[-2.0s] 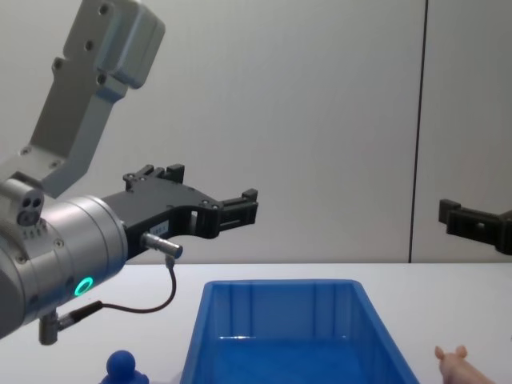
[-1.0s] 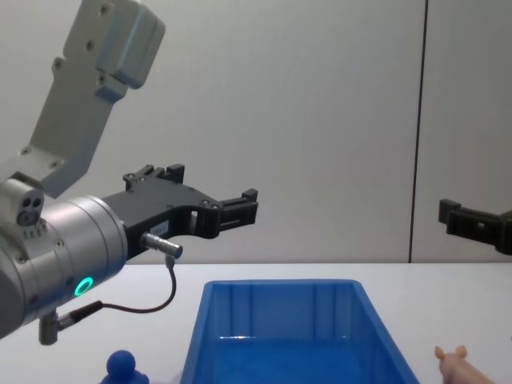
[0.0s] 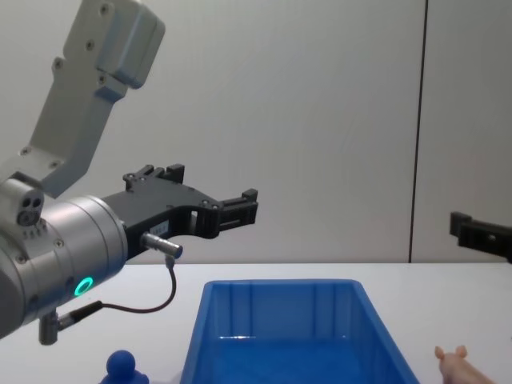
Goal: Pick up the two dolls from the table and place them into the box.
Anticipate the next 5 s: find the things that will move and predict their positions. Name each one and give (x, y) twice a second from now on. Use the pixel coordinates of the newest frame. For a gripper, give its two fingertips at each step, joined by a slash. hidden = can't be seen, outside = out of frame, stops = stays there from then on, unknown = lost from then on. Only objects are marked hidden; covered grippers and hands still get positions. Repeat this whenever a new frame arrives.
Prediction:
brown toy lion: hidden hidden hidden hidden (510, 342) (495, 304) (435, 293) (331, 339) (280, 347) (272, 347) (272, 347)
right gripper: (456, 222)/(510, 209) (496, 269)/(510, 255) outside outside outside (482, 317)/(502, 306) (432, 304)/(457, 294) (339, 299)/(377, 286) (312, 296)/(373, 278) (361, 282)/(432, 266) (415, 310)/(490, 295)

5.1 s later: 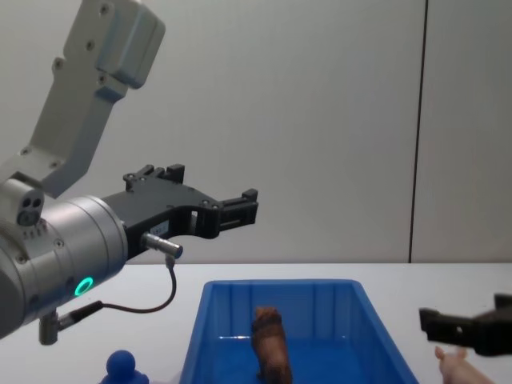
pink toy pig: (466, 375) (466, 375) (462, 375) (463, 347) (426, 311) (359, 280) (302, 356) stops
left gripper: (178, 173)/(251, 200) (178, 173)/(251, 200) (178, 173)/(251, 200) (178, 173)/(251, 200) (178, 173)/(251, 200) (178, 173)/(251, 200) (178, 173)/(251, 200) (178, 173)/(251, 200) (178, 173)/(251, 200) (156, 187)/(230, 214) (123, 216)/(198, 242)
right gripper: (425, 318)/(501, 302) (434, 382)/(510, 371) outside (450, 353)/(476, 342) (409, 333)/(434, 322) (341, 299)/(365, 288) (298, 298)/(354, 281) (334, 280)/(405, 262) (410, 272)/(486, 256) (434, 272)/(502, 256) (450, 271)/(510, 257)

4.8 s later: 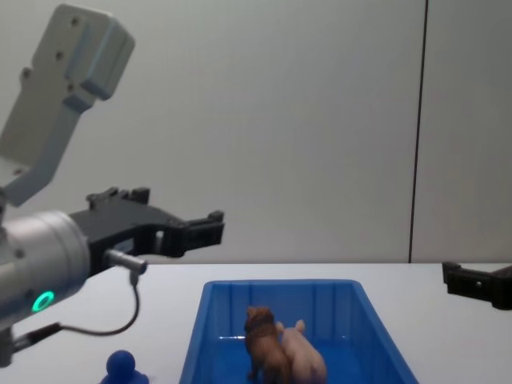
blue rubber duck: (124, 375) (124, 375) (124, 375) (122, 374) (121, 373) (122, 363) (144, 298) (196, 239) (234, 236) (249, 245) (251, 282)
left gripper: (143, 196)/(218, 222) (94, 247)/(169, 272) (83, 297)/(152, 322) (93, 317)/(145, 335) (104, 337)/(138, 349) (113, 338)/(135, 346) (132, 275)/(154, 281) (181, 216)/(202, 221) (224, 214)/(241, 220) (241, 222)/(258, 230) (229, 222)/(259, 240)

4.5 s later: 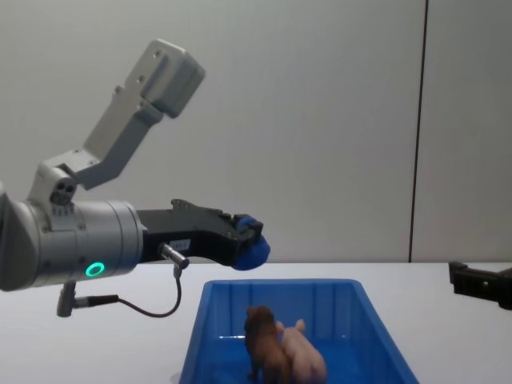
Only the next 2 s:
blue rubber duck: (249, 245) (251, 282) (254, 320) (254, 343) (251, 343)
left gripper: (241, 222)/(258, 230) (229, 222)/(259, 240) (217, 222)/(261, 251) (210, 222)/(262, 257) (210, 222)/(262, 257)

